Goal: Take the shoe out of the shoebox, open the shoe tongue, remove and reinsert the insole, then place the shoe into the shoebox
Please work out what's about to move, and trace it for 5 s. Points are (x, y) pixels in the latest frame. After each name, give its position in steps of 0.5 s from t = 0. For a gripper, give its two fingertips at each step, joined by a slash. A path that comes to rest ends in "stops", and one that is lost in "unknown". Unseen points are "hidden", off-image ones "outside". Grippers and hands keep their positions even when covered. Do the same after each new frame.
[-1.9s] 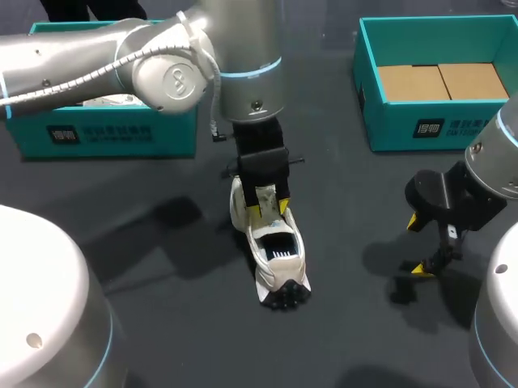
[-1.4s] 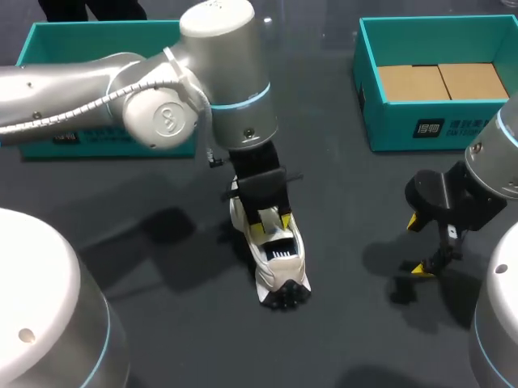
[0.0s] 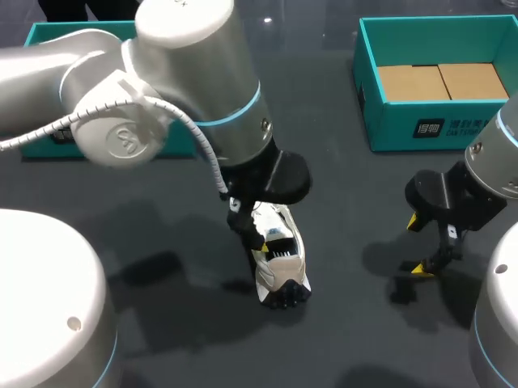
beige sneaker: (270, 238) (270, 238) (270, 238) (270, 238) (270, 238) (270, 238) (267, 233) (259, 196) (244, 144) (231, 121) (166, 55)
robot's left gripper: (278, 206)/(263, 248) (272, 216)/(280, 258) (282, 242)/(295, 283) (281, 261)/(295, 301) (282, 269)/(296, 309) (284, 276)/(294, 304) (288, 287)/(290, 294) (290, 264)/(292, 271) (253, 197)/(254, 204) (238, 175)/(239, 182) (164, 99)/(163, 104)

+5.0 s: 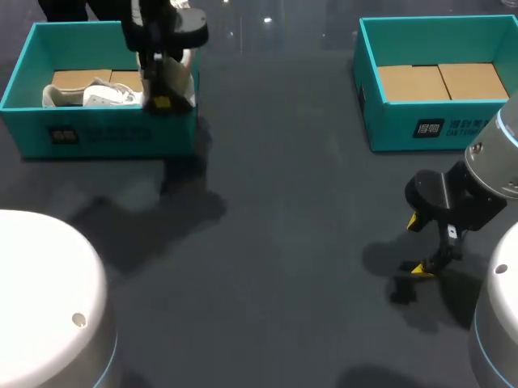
beige sneaker: (166, 55) (139, 39) (103, 17) (75, 7) (59, 7) (58, 5) (58, 5) (68, 7) (78, 9) (85, 19) (92, 30)
robot's left gripper: (164, 99)/(163, 104) (144, 89)/(143, 95) (77, 37)/(76, 42) (67, 34)/(66, 38) (42, 10)/(40, 14) (31, 9)/(27, 12) (22, 9)/(15, 11) (13, 10)/(5, 11) (13, 14)/(4, 13) (15, 17)/(7, 16) (29, 33)/(22, 32)

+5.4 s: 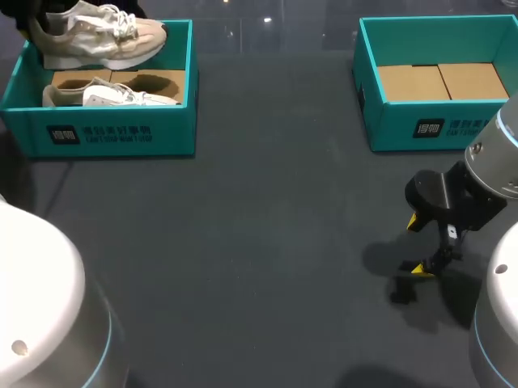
beige sneaker: (97, 39) (105, 48) (113, 57) (119, 63) (122, 65) (124, 70) stops
robot's left gripper: (38, 41)/(31, 40) (42, 46)/(35, 45) (53, 58)/(46, 57) (61, 64)/(54, 63) (65, 67)/(58, 66) (72, 71)/(60, 68) (75, 67)/(57, 64) (83, 49)/(47, 47) (72, 37)/(34, 36) (60, 52)/(19, 50) (59, 64)/(18, 63)

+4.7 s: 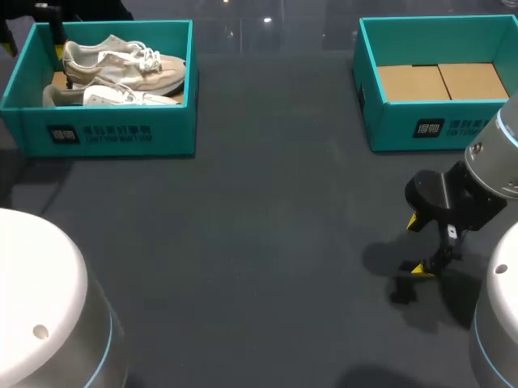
white sneaker with black logo: (113, 108) (113, 108) (113, 108) (113, 108) (113, 108) (113, 108) (113, 108) (115, 108) (111, 102) (95, 80) (82, 56)
robot's left gripper: (57, 57)/(16, 55) (58, 73)/(17, 72) (61, 87)/(21, 86) (65, 95)/(28, 94) (68, 103)/(36, 102) (68, 111)/(39, 109) (65, 114)/(42, 112) (56, 118)/(49, 118) (51, 112)/(44, 111) (35, 92)/(28, 91) (15, 61)/(7, 61)

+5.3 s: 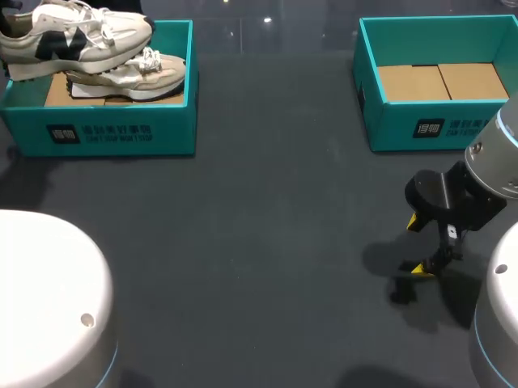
white sneaker with black logo: (74, 42) (88, 70) (101, 98) (115, 125) (138, 155) (173, 191) (209, 218) (239, 239) (263, 247) (281, 254) (283, 255)
robot's left gripper: (1, 50)/outside outside (0, 82)/outside (36, 131)/(27, 129) (51, 149)/(42, 147) (98, 190)/(89, 187) (119, 204)/(109, 201) (162, 229)/(153, 226) (183, 233)/(174, 230) (204, 246)/(196, 244) (212, 249)/(204, 247)

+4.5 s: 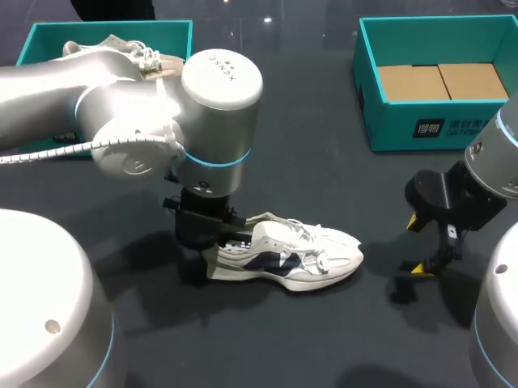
robot's left gripper: (204, 246)/(196, 244) (212, 249)/(204, 247) (224, 248)/(200, 242) (221, 232)/(173, 234) (201, 219)/(153, 231) (185, 202)/(144, 231) (180, 220)/(155, 257) (175, 225)/(152, 263) (170, 229)/(154, 266) (165, 233)/(152, 270) (158, 238)/(149, 276)

